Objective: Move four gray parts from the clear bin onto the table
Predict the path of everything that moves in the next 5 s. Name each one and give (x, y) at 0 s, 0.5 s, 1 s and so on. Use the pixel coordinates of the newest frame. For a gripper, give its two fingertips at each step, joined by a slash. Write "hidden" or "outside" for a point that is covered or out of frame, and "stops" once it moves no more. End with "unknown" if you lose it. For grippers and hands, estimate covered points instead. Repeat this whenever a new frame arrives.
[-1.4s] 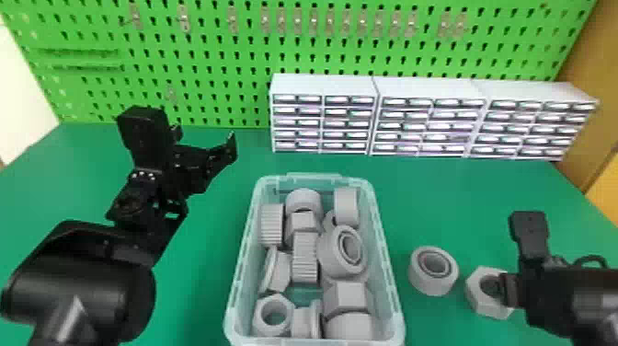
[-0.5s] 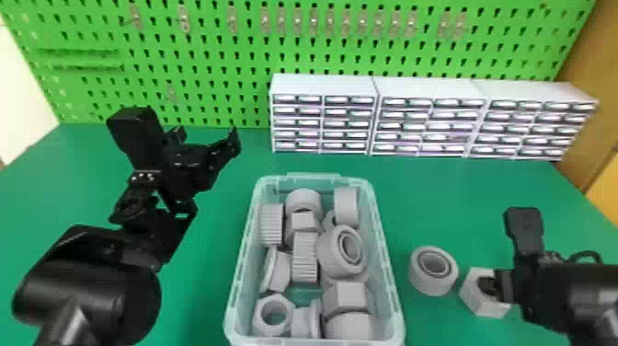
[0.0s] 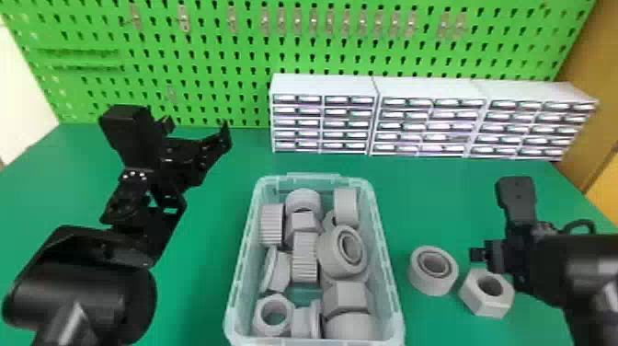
robot's left gripper: (179, 118)/(229, 123) (167, 121)/(218, 125) (170, 125)/(220, 129) (169, 128)/(219, 133) (165, 131)/(215, 136) (163, 132)/(213, 136) (163, 131)/(214, 136) (164, 131)/(214, 136) stops
robot's right gripper: (479, 252)/(516, 252) (451, 208)/(487, 205) (377, 208)/(409, 201) (368, 220)/(399, 213) (386, 231)/(418, 228) (392, 239)/(424, 236) (390, 239)/(422, 235) (386, 236)/(418, 232) (363, 240)/(392, 235) (341, 239)/(370, 232) (329, 251)/(357, 243)

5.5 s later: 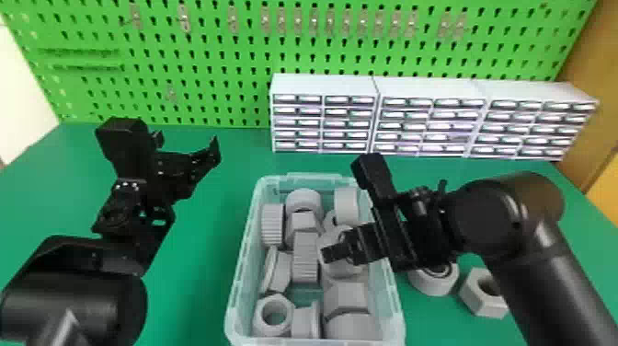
gray ring bearing: (342, 251) (342, 251) (342, 251) (344, 251) (346, 249) (341, 233) (357, 197) (397, 190) (443, 207) (489, 225) (494, 240)
robot's right gripper: (324, 252)/(351, 243) (320, 252)/(347, 244) (318, 256)/(344, 248) (315, 258)/(340, 250) (324, 252)/(333, 248) (318, 245)/(328, 241) (323, 202)/(333, 199) (381, 169)/(391, 168) (429, 190)/(440, 190) (465, 219)/(476, 221) (474, 233)/(485, 235)

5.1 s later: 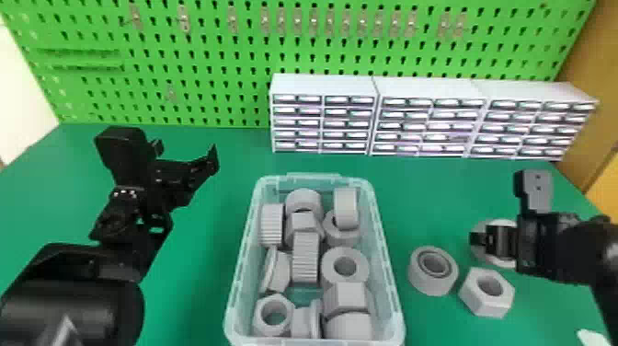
gray ring bearing: (495, 243) (489, 247) (485, 248) (482, 251) (474, 258) stops
robot's right gripper: (474, 236)/(484, 237) (468, 240)/(478, 241) (462, 243)/(473, 244) (461, 245)/(471, 246) (455, 247)/(475, 250) (454, 239)/(476, 241) (452, 202)/(479, 203) (427, 168)/(459, 165) (388, 164)/(418, 158) (347, 172)/(375, 165) (343, 198)/(372, 192)

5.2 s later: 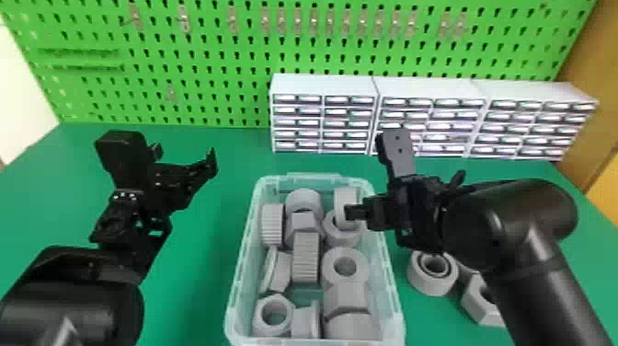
gray ring bearing: (347, 208) (347, 208) (347, 208) (347, 208) (347, 208) (347, 208) (347, 208) (347, 208) (348, 209) (299, 202) (279, 214)
robot's right gripper: (349, 206)/(378, 201) (354, 217)/(384, 211) (354, 218)/(384, 213) (350, 214)/(379, 208) (352, 207)/(378, 199) (345, 204)/(369, 196) (342, 203)/(366, 196) (337, 200)/(361, 192) (337, 206)/(360, 198) (277, 211)/(298, 199) (254, 203)/(276, 188)

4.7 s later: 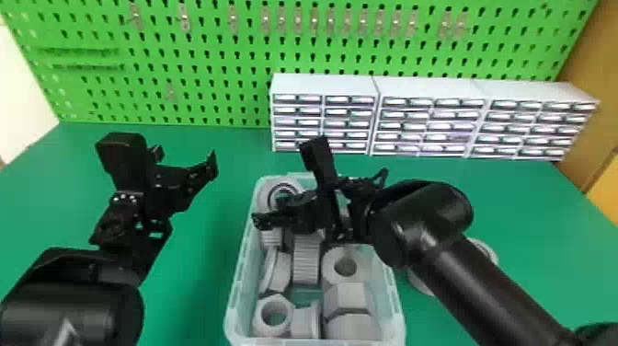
gray ring bearing: (280, 199) (279, 222) (281, 240) stops
robot's left gripper: (168, 148)/(216, 153) (167, 150)/(215, 154) (167, 150)/(214, 154) (167, 149)/(214, 153) (167, 148)/(215, 153) (167, 146)/(214, 151) (166, 144)/(213, 148) (165, 141)/(213, 147) (165, 140)/(213, 146) (166, 137)/(214, 143) (167, 135)/(215, 141)
robot's right gripper: (253, 215)/(274, 202) (256, 204)/(278, 189) (276, 210)/(299, 197) (289, 226)/(312, 212) (290, 242)/(312, 227) (288, 244)/(309, 227) (292, 242)/(313, 225) (290, 239)/(311, 220) (289, 241)/(310, 222) (291, 237)/(311, 218) (284, 234)/(305, 215)

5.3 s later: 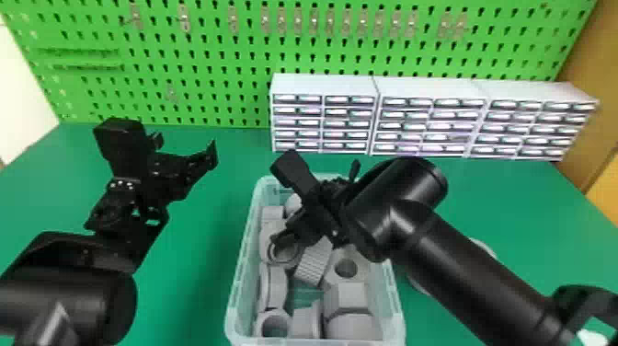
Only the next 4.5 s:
gray ring bearing: (282, 244) (282, 244) (282, 245) (282, 244) (282, 242) (286, 241) (287, 238) (301, 218) (330, 188) (376, 185)
robot's right gripper: (273, 236)/(294, 216) (273, 245)/(294, 224) (286, 247)/(305, 226) (286, 240)/(305, 219) (284, 241)/(302, 218) (292, 235)/(304, 220) (291, 228)/(298, 219) (302, 208)/(310, 199) (329, 178)/(338, 171) (377, 171)/(388, 165)

